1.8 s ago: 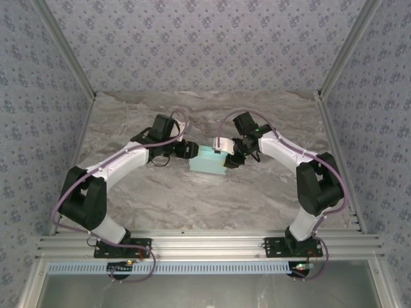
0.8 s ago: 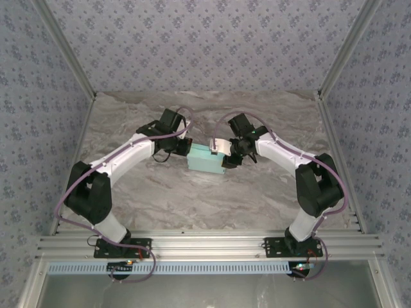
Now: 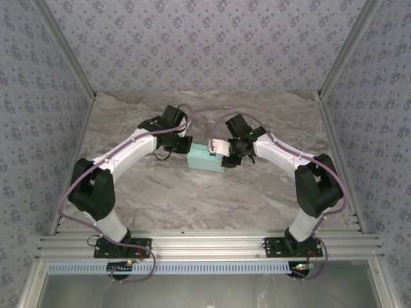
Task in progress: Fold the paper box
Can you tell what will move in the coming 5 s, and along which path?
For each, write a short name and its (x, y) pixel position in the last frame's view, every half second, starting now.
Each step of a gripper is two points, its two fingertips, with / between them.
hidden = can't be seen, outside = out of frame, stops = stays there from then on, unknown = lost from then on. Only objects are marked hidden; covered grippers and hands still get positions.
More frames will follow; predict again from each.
light blue paper box: (206, 158) (207, 157) (207, 157) (207, 157) (207, 158) (207, 160) (206, 164) (205, 167) (209, 171) (211, 171) (214, 170)
robot's left gripper: (187, 149)/(188, 149) (188, 149)/(188, 149) (188, 150)/(189, 150) (189, 149)/(189, 149) (188, 151)/(192, 151) (174, 138)/(190, 145) (182, 151)/(193, 170) (192, 156)/(198, 174) (194, 159)/(197, 174) (197, 165)/(198, 175) (200, 165)/(201, 173)
robot's right gripper: (223, 163)/(223, 155) (223, 163)/(224, 155) (223, 163)/(224, 154) (223, 162)/(224, 154) (223, 162)/(224, 154) (223, 162)/(224, 154) (221, 164)/(220, 156) (222, 168)/(220, 161) (226, 170)/(224, 163) (227, 170)/(225, 163) (230, 172)/(228, 163)

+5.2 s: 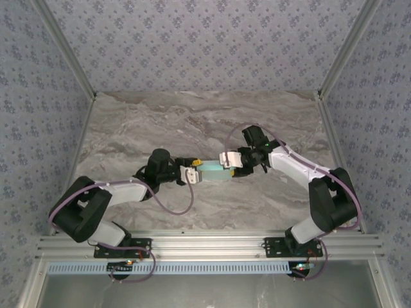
light blue paper box: (215, 170) (219, 165) (222, 162) (222, 162) (223, 162) stops
robot's left gripper: (201, 164)/(202, 172) (205, 158)/(206, 165) (206, 156)/(207, 164) (207, 155)/(208, 163) (208, 155)/(209, 162) (210, 155)/(210, 161) stops
robot's right gripper: (231, 173)/(229, 162) (230, 175)/(230, 152) (252, 129)/(269, 135) (234, 150)/(246, 161) (235, 150)/(247, 157) (236, 146)/(249, 149) (239, 150)/(251, 154) (238, 153)/(252, 156) (242, 148)/(256, 152) (243, 154)/(258, 159) (238, 148)/(254, 152)

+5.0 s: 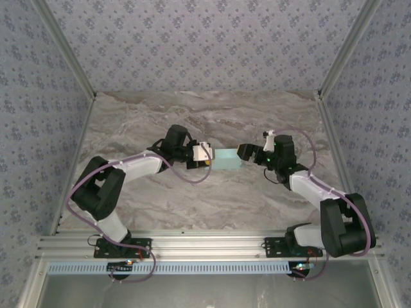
light blue paper box: (225, 159) (219, 156) (217, 156) (217, 157) (216, 157) (215, 157) (215, 156) (214, 155) (208, 154) (203, 152) (200, 151)
robot's left gripper: (211, 153)/(211, 162) (202, 147)/(206, 169) (180, 148)/(193, 167) (190, 154)/(199, 173) (191, 149)/(199, 168) (195, 149)/(202, 168) (195, 149)/(202, 168) (183, 138)/(195, 155) (163, 139)/(181, 154) (154, 139)/(173, 152) (135, 144)/(158, 151)
robot's right gripper: (238, 148)/(254, 152) (235, 139)/(253, 145) (220, 148)/(239, 151) (205, 152)/(225, 155) (208, 159)/(229, 162) (205, 156)/(227, 161) (208, 154)/(229, 161) (212, 142)/(227, 159) (217, 159)/(230, 176) (205, 149)/(214, 166) (232, 149)/(250, 162)

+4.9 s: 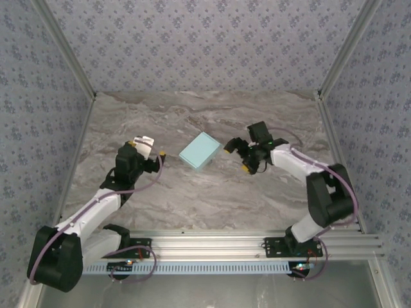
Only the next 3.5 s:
robot's left gripper: (138, 144)/(160, 152) (125, 144)/(149, 149) (121, 158)/(144, 160) (127, 144)/(149, 145) (116, 149)/(138, 148) (120, 150)/(141, 149) stops
robot's right gripper: (226, 151)/(241, 167) (266, 131)/(292, 134) (292, 161)/(315, 169) (275, 151)/(297, 153) (275, 146)/(297, 148) stops

